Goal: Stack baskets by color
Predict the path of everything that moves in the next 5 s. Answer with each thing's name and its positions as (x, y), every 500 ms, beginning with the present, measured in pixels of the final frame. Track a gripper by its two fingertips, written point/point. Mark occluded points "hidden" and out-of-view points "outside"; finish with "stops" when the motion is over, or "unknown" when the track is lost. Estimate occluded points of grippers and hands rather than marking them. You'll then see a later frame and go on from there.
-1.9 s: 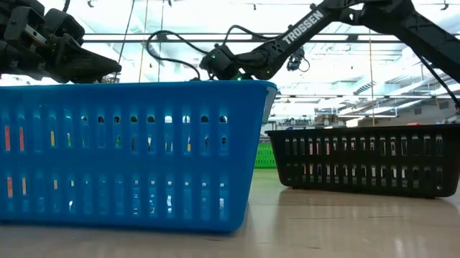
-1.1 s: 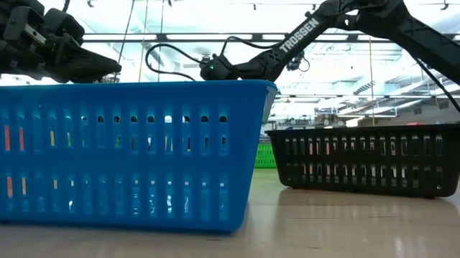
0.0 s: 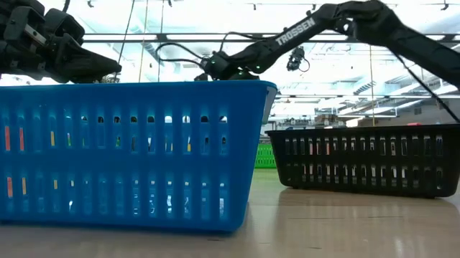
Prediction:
black plastic basket: (367, 161) (367, 161) (367, 161) (367, 161) (367, 161) (367, 161) (367, 161) (363, 160) (345, 157) (323, 158) (322, 159)
robot's right gripper: (186, 130)/(188, 132) (190, 149)/(192, 148) (185, 149)/(185, 148) (191, 150)/(193, 149) (183, 137)/(186, 136) (174, 104)/(177, 105) (251, 34)/(247, 40) outside outside outside/(429, 153) (414, 118)/(385, 113)

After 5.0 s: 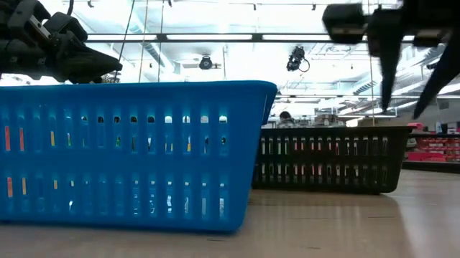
black plastic basket: (322, 159) (320, 142) (309, 151) (299, 154) (304, 126) (335, 101) (349, 130) (350, 137) (352, 144) (352, 146) (353, 147)
robot's right gripper: (414, 118)/(385, 113) (395, 143)/(369, 136) (383, 130)/(356, 121) (361, 141)/(345, 135) (334, 97)/(332, 97) (343, 83)/(343, 83) (351, 123)/(351, 122) (354, 133)/(353, 133) (355, 134)/(352, 131) (349, 130)/(347, 128) (344, 135)/(344, 135)

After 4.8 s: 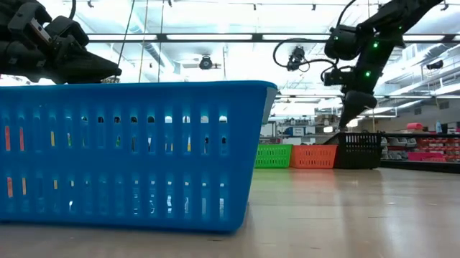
black plastic basket: (352, 146) (354, 149) (357, 154) stops
blue plastic basket: (119, 156) (119, 156) (119, 156) (119, 156) (119, 156) (119, 156) (123, 156) (129, 156) (135, 156) (169, 149) (209, 142)
robot's left gripper: (118, 72)/(117, 69) (118, 74)/(117, 71) (118, 75)/(116, 72) (118, 75)/(116, 72) (120, 74)/(119, 71) (121, 13)/(119, 10) (151, 4)/(150, 4) (97, 76)/(91, 76) (76, 124)/(15, 135) (100, 107)/(53, 117) (111, 129)/(94, 131)
robot's right gripper: (341, 128)/(341, 127) (343, 133)/(343, 132) (345, 145)/(345, 144) (330, 122)/(330, 122) (304, 81)/(304, 81) (316, 79)/(316, 79) (312, 51)/(312, 51) (317, 50)/(316, 50) (317, 50)/(316, 50) (317, 50)/(316, 50) (319, 59)/(319, 59)

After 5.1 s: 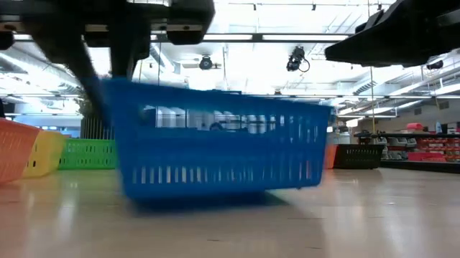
blue plastic basket: (217, 140) (241, 120) (230, 80) (230, 112) (228, 125) (226, 137) (226, 144) (225, 150) stops
robot's left gripper: (119, 127)/(112, 128) (162, 113)/(161, 114) (204, 64)/(204, 64) (222, 102)/(222, 102) (217, 125)/(217, 126) (219, 127)/(220, 128) (219, 118)/(219, 122) (205, 101)/(205, 102) (109, 80)/(109, 80) (25, 68)/(22, 65) (24, 119)/(25, 120)
robot's right gripper: (323, 57)/(323, 57) (347, 44)/(347, 44) (350, 43)/(350, 43) (349, 44)/(349, 44) (349, 45)/(349, 45) (349, 45)/(349, 45) (349, 45)/(349, 45) (356, 73)/(355, 73) (353, 93)/(353, 93) (339, 97)/(339, 97) (339, 97)/(339, 97)

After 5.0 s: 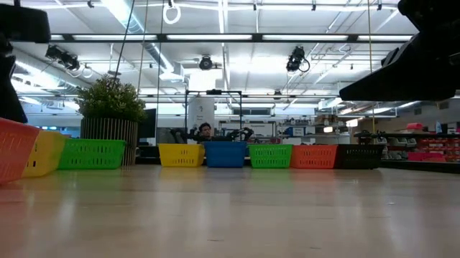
yellow plastic basket: (29, 153) (29, 153) (23, 152) (25, 140) (39, 114) (52, 87) (120, 83) (182, 97) (181, 115) (180, 132) (180, 147)
robot's left gripper: (24, 119)/(25, 120) (21, 123)/(21, 125) (39, 120)/(39, 121) (33, 131)/(31, 132) (12, 138)/(7, 140) outside (144, 36)/(144, 36) (189, 103)/(189, 104) (183, 124)/(183, 125) (185, 134)/(184, 135) (188, 126)/(187, 130)

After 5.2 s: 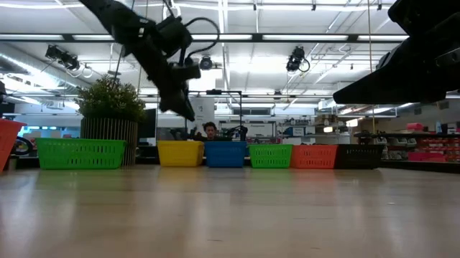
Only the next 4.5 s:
orange plastic basket: (0, 148) (0, 148) (0, 148) (11, 151) (46, 154) (72, 154) (78, 152) (94, 146) (215, 131) (290, 111)
robot's left gripper: (194, 115)/(194, 120) (169, 93)/(167, 95) (27, 89)/(22, 88) outside (159, 102)/(159, 101) (141, 26)/(141, 26) (33, 20)/(32, 19) (23, 50)/(22, 49) (25, 48)/(24, 47) (65, 30)/(65, 29)
robot's right gripper: (333, 100)/(333, 100) (333, 100)/(333, 100) (328, 96)/(328, 96) (307, 101)/(307, 101) (305, 100)/(305, 100) (255, 40)/(255, 40) (145, 94)/(139, 92) (151, 167)/(137, 156) (220, 145)/(220, 145) (296, 99)/(296, 99)

